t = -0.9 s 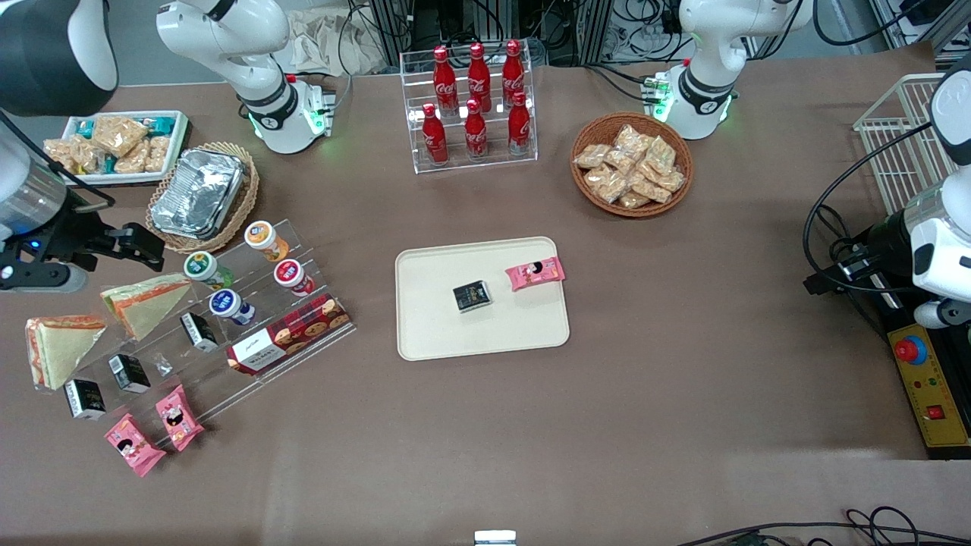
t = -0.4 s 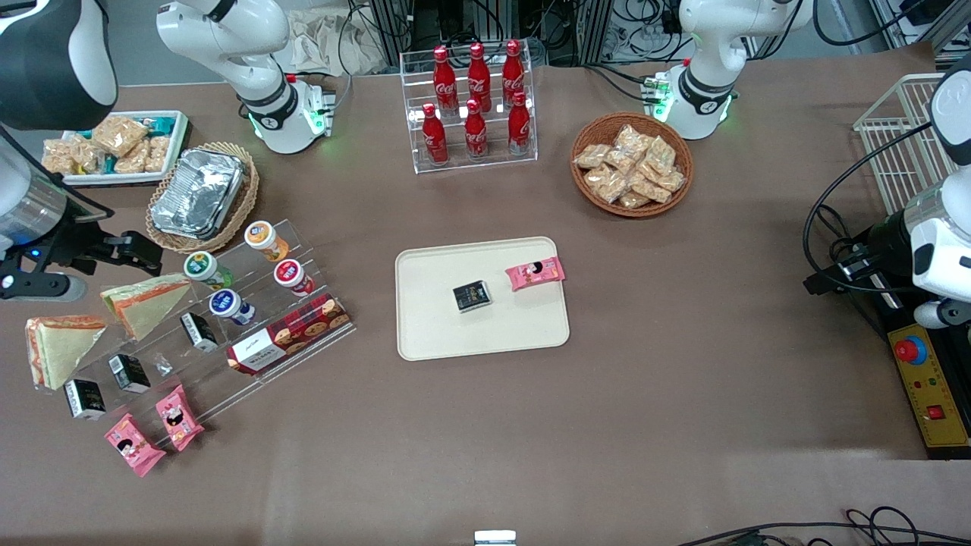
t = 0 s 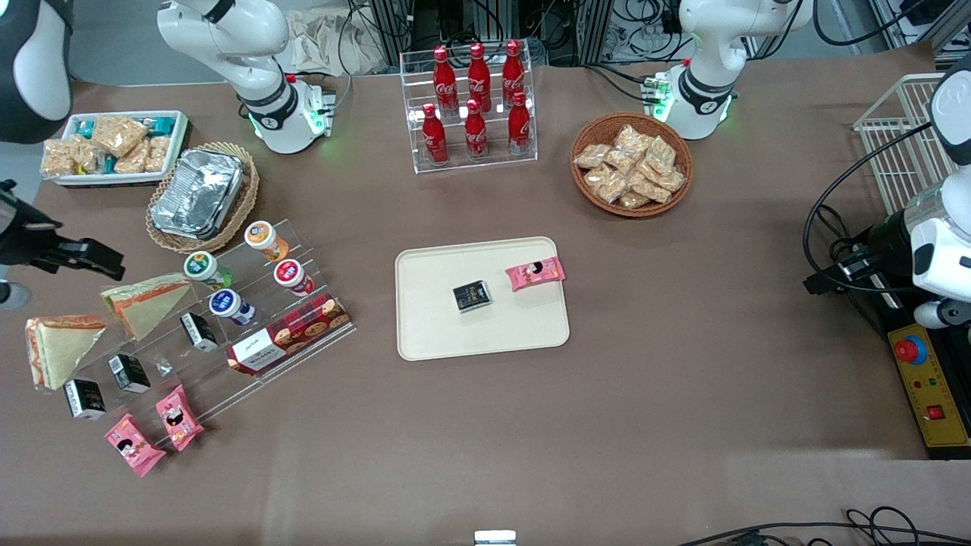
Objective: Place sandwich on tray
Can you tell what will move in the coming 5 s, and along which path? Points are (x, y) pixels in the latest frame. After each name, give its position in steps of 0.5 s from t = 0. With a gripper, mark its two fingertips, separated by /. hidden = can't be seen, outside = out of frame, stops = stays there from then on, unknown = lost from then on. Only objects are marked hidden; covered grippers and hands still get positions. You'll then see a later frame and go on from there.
wrapped triangular sandwich: (61, 347) (61, 347) (61, 347) (61, 347) (61, 347) (61, 347) (60, 346) (56, 349) (45, 324) (82, 301) (217, 294)
gripper: (63, 268)/(122, 274) (33, 282)/(82, 300) (25, 300)/(68, 321) outside/(29, 335) outside/(34, 340) (18, 317)/(54, 340) (33, 319)/(64, 340) (47, 330)/(60, 336) (33, 316)/(42, 319) (59, 281)/(69, 285) (205, 276)/(212, 283)

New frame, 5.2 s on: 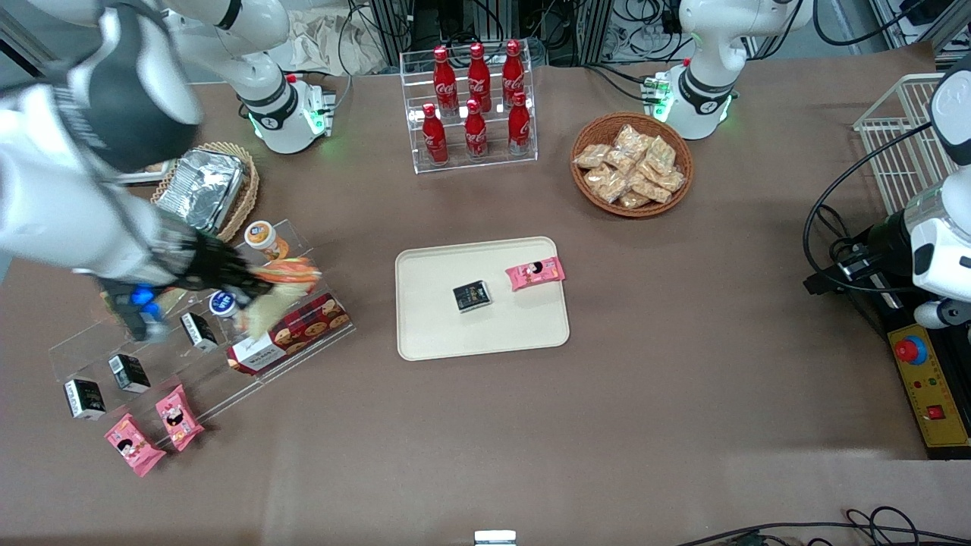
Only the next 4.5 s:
wrapped triangular sandwich: (279, 293) (391, 302) (446, 313) (458, 323) (464, 332) stops
gripper: (270, 280)/(276, 289) (396, 293)/(400, 302) (450, 306)/(452, 314) (460, 316)/(461, 324) (471, 323)/(472, 332) (468, 320)/(473, 352) (450, 301)/(461, 342) (363, 285)/(397, 317) (284, 269)/(327, 287) (185, 267)/(230, 276)

